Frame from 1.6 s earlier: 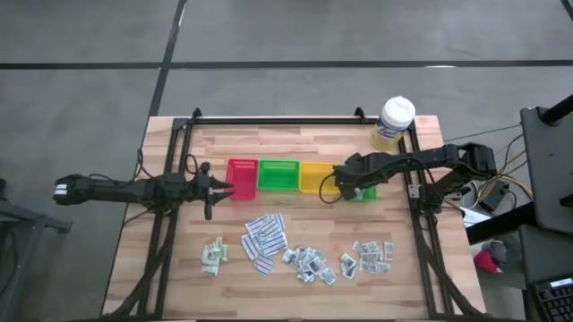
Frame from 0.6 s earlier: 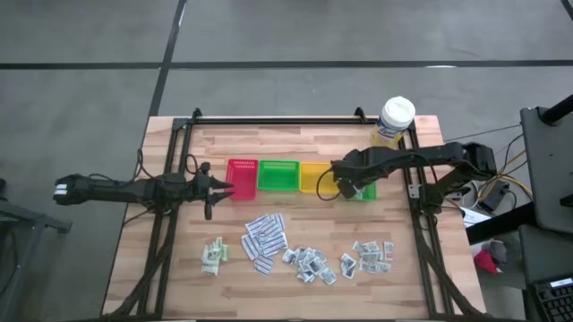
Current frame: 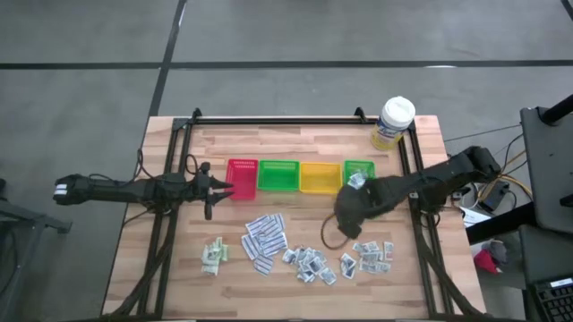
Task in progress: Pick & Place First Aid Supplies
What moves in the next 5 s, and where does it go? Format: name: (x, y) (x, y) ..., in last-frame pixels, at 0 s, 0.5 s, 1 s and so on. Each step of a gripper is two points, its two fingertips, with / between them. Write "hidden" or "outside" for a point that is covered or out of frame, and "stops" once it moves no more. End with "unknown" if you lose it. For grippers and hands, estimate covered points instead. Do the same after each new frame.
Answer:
robot's right gripper: (352, 213)/(354, 209) (346, 245)/(346, 241) (348, 256)/(350, 249) (347, 267)/(348, 260) (351, 268)/(351, 262) (344, 263)/(346, 257) stops

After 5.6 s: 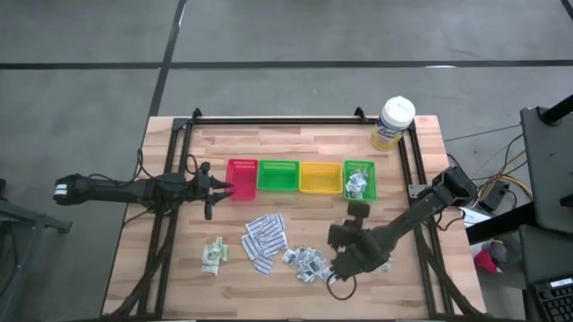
robot's right gripper: (344, 225)/(344, 224) (347, 198)/(347, 198) (350, 179)/(350, 179) (352, 181)/(352, 181) (349, 184)/(349, 184) (350, 179)/(350, 179) (351, 173)/(351, 173) (350, 174)/(350, 174) (348, 176)/(352, 173) (343, 174)/(346, 170) (337, 204)/(338, 200)

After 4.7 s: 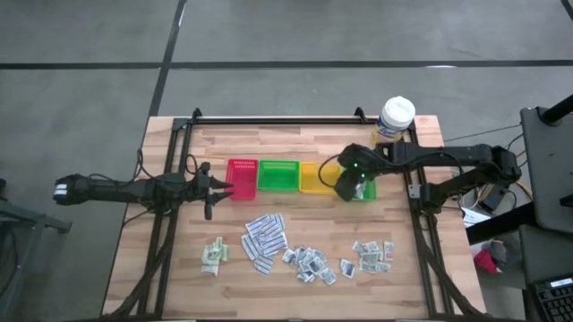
robot's right gripper: (338, 181)/(340, 177) (343, 225)/(343, 221) (349, 254)/(349, 251) (352, 253)/(353, 247) (352, 270)/(352, 264) (347, 271)/(347, 266) (345, 267)/(345, 262) (346, 262)/(346, 259) (341, 257)/(341, 257) (339, 240)/(339, 240) (352, 202)/(352, 202)

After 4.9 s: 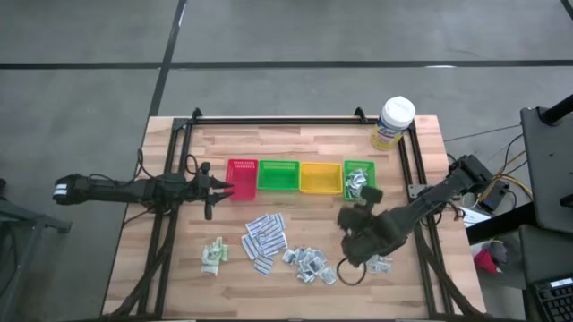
robot's right gripper: (348, 209)/(348, 209) (361, 184)/(361, 184) (365, 171)/(365, 171) (365, 172)/(365, 172) (360, 179)/(360, 178) (362, 180)/(362, 179) (360, 179)/(364, 177) (349, 181)/(351, 179) (343, 210)/(344, 208) (343, 242)/(343, 239) (341, 271)/(341, 268)

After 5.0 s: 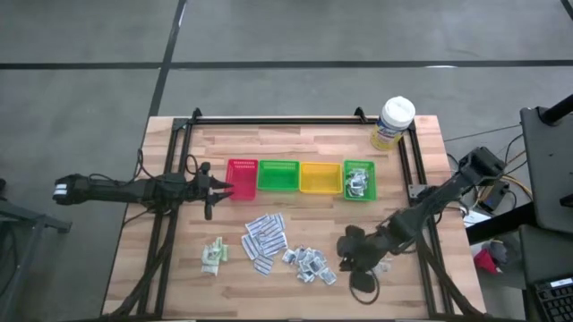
robot's right gripper: (341, 271)/(341, 268) (334, 277)/(334, 274) (337, 279)/(337, 275) (334, 276)/(337, 269) (335, 272)/(340, 267) (332, 273)/(336, 268) (330, 270)/(335, 266) (333, 274)/(337, 269) (331, 268)/(336, 263) (339, 256)/(341, 253) (340, 252)/(341, 250)

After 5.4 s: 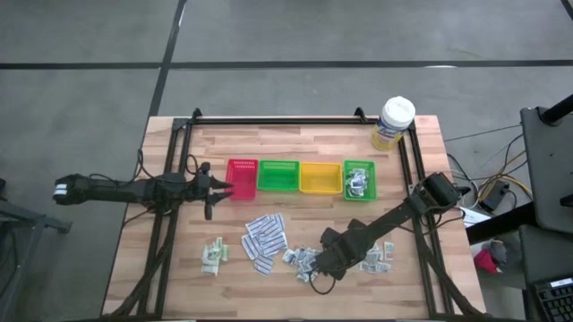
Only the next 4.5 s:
small white medical packet: hidden hidden hidden hidden hidden hidden hidden (338, 205) (355, 181) (354, 178)
robot's right gripper: (343, 250)/(344, 248) (343, 251)/(344, 249) (343, 255)/(345, 250) (342, 255)/(346, 249) (340, 255)/(342, 251) (342, 252)/(342, 252) (345, 242)/(345, 242) (341, 203)/(341, 203) (362, 180)/(362, 180) (370, 173)/(370, 173)

